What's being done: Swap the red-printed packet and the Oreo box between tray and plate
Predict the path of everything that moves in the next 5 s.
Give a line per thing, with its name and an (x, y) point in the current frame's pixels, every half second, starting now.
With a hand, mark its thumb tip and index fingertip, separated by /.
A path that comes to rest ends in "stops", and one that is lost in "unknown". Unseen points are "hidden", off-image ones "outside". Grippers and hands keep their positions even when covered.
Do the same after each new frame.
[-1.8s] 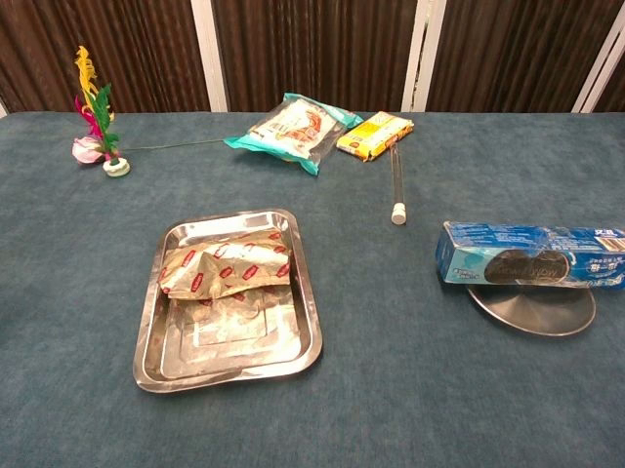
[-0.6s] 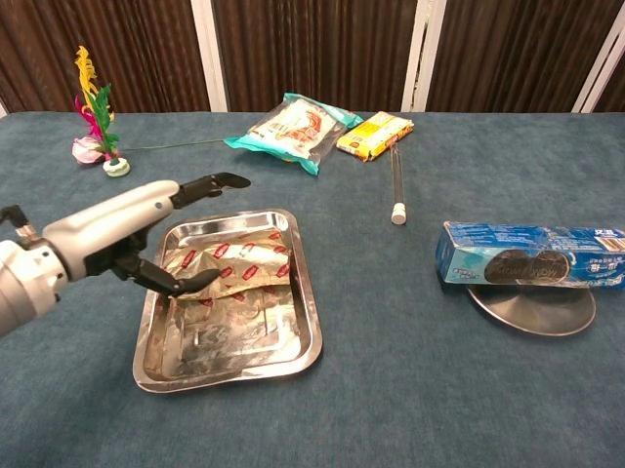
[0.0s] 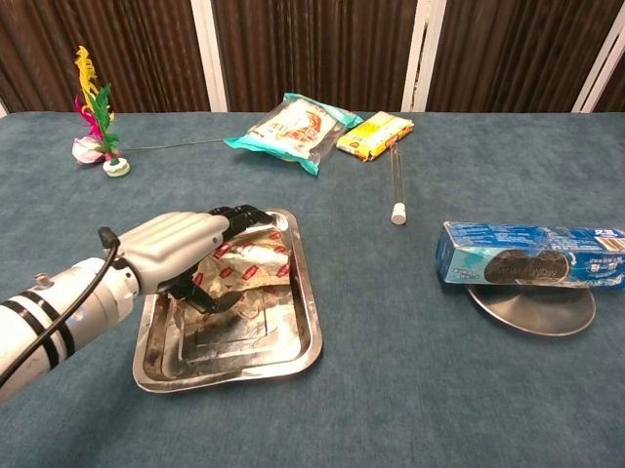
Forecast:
gold packet with red print: (226, 265) (237, 225) (302, 173) (371, 192) (389, 208) (392, 214) stops
blue Oreo box: (535, 255) (535, 255) (535, 255) (535, 255) (535, 255) (535, 255) (535, 254) (532, 236) (502, 228) (422, 334) (398, 370)
left robot hand: (240, 293)/(272, 219) (250, 223)/(258, 189) (310, 183)/(323, 140) (380, 193)/(401, 130) (359, 190)/(381, 110) (237, 181)/(259, 91) (77, 175)/(101, 85) (48, 168)/(71, 78) (42, 159)/(63, 69) (37, 160)/(56, 69) (30, 158)/(47, 67)
right robot hand: outside outside outside outside outside outside (565, 287)/(519, 200) (539, 276)/(517, 201) (510, 273)/(489, 186) (462, 376)/(394, 265) (488, 318)/(411, 201)

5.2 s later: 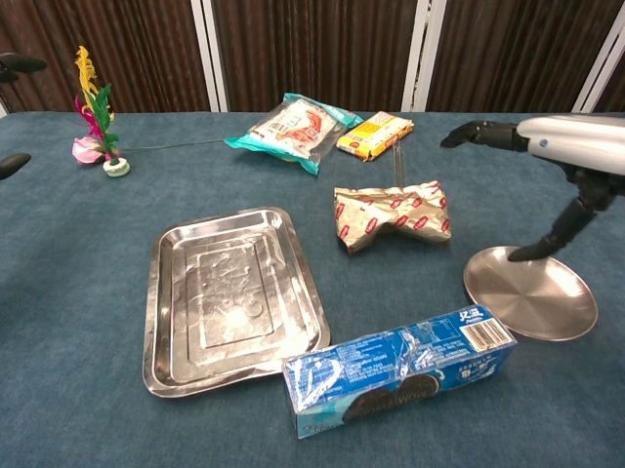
gold packet with red print: (392, 214) (394, 215) (423, 215) (532, 210) (533, 268) stops
blue Oreo box: (398, 370) (398, 370) (398, 370) (398, 370) (398, 370) (398, 370) (398, 370) (398, 370) (399, 370) (386, 354) (322, 273)
left robot hand: (29, 156)/(46, 65) (21, 166)/(40, 79) (11, 177)/(35, 91) (24, 187)/(60, 97) (44, 230)/(95, 141) (94, 318)/(177, 217) (300, 400)/(381, 264) (409, 441)/(469, 312) (393, 409)/(441, 310) (380, 378)/(414, 311) (316, 290)/(348, 229)
right robot hand: (509, 257)/(441, 144) (402, 240)/(356, 166) (389, 217)/(373, 176) (486, 209)/(466, 161) (522, 281)/(453, 208) (623, 224)/(581, 145) outside outside outside outside outside

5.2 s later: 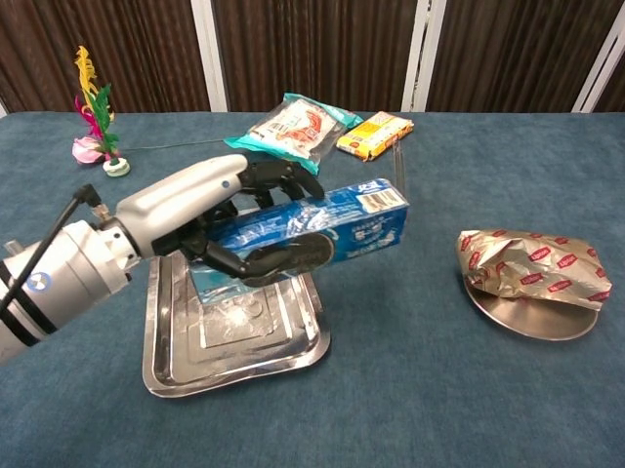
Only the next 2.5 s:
blue Oreo box: (296, 240) (209, 253) (206, 262) (223, 271) (232, 276) (232, 276)
left robot hand: (290, 254)/(322, 196) (203, 263)/(240, 183) (200, 271)/(238, 181) (219, 275)/(250, 190) (224, 230)/(248, 162) outside

